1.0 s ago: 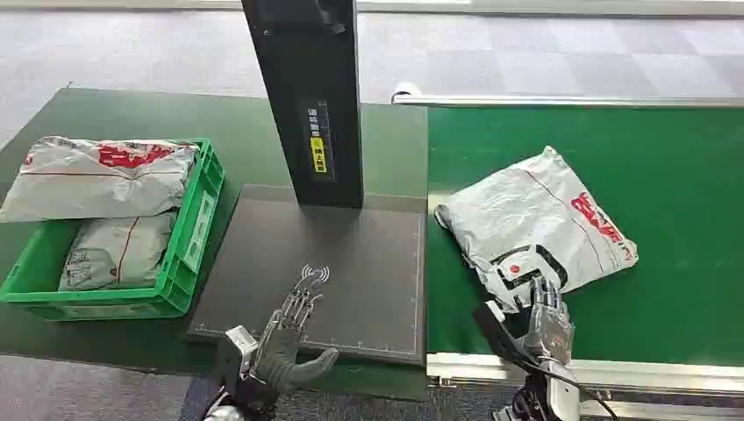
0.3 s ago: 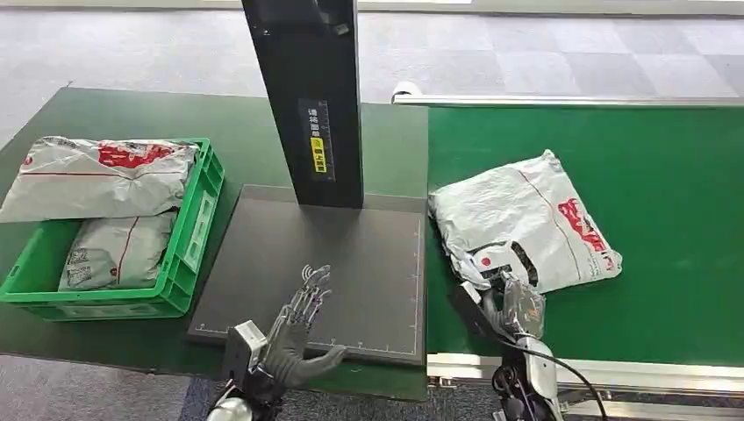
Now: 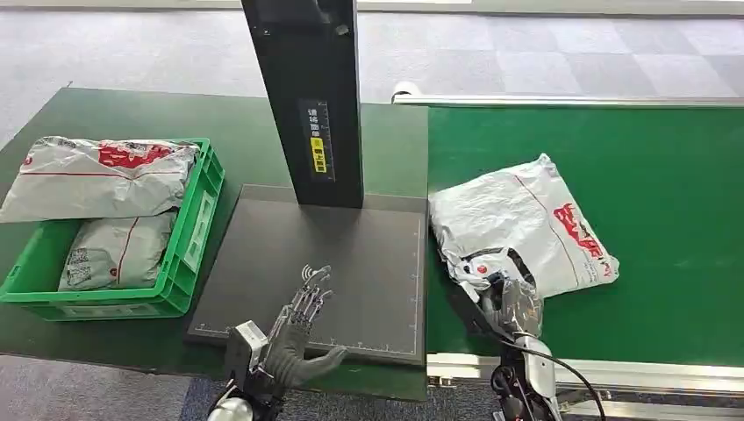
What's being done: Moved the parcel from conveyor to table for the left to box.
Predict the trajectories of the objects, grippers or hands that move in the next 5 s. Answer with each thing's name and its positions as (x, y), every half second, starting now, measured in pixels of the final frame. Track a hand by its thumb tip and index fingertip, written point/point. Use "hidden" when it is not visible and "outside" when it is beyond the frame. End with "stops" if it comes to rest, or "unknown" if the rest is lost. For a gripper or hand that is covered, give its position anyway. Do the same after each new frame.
white plastic parcel with red and black print: (521, 229) (518, 230) (541, 237) (468, 218) (406, 209) (393, 240) (379, 271) (369, 295) stops
left robot hand: (344, 349)/(329, 269) (344, 349)/(329, 269) (341, 352)/(325, 271) (311, 326)/(284, 255) (284, 305)/(246, 242) (266, 305)/(224, 243) (248, 305)/(203, 244) (235, 306)/(188, 244) (253, 318)/(211, 241) (312, 358)/(290, 262) (357, 364)/(364, 292)
right robot hand: (485, 287)/(496, 274) (482, 287)/(493, 273) (555, 245)/(567, 234) (445, 185)/(451, 167) (352, 143)/(352, 117) (320, 179)/(324, 133) (288, 215)/(295, 150) (301, 226)/(309, 148) (462, 179)/(464, 110) (504, 280)/(508, 226) (482, 297)/(516, 241)

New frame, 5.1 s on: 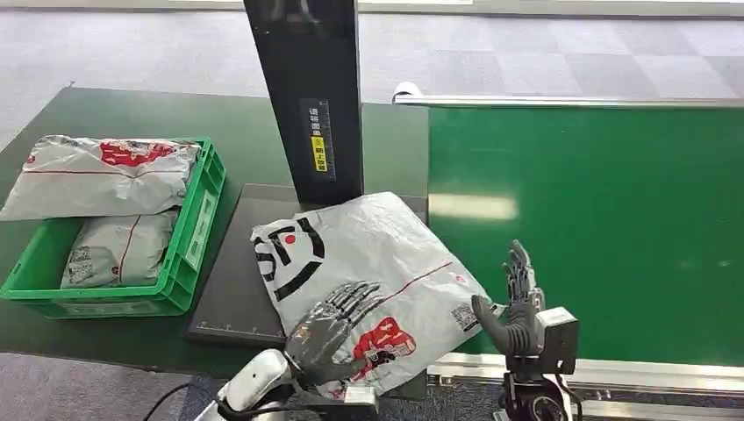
white plastic parcel with red and black print: (367, 291) (369, 273) (360, 270) (349, 260) (217, 193) (5, 93) (72, 144) (72, 186) (68, 198) stops
left robot hand: (365, 364)/(379, 298) (374, 334)/(396, 285) (365, 320)/(378, 296) (330, 291)/(342, 267) outside outside (77, 171)/(63, 145) (110, 200)/(98, 173) (121, 207)/(104, 161) (131, 205)/(78, 158) (175, 233)/(93, 180)
right robot hand: (475, 298)/(516, 241) (463, 299)/(514, 238) (463, 296)/(515, 238) (476, 298)/(529, 243) (491, 298)/(546, 247) (501, 297)/(560, 250) (503, 287)/(563, 241) (500, 291)/(558, 242) (502, 298)/(561, 249) (504, 303)/(562, 255) (498, 303)/(555, 255)

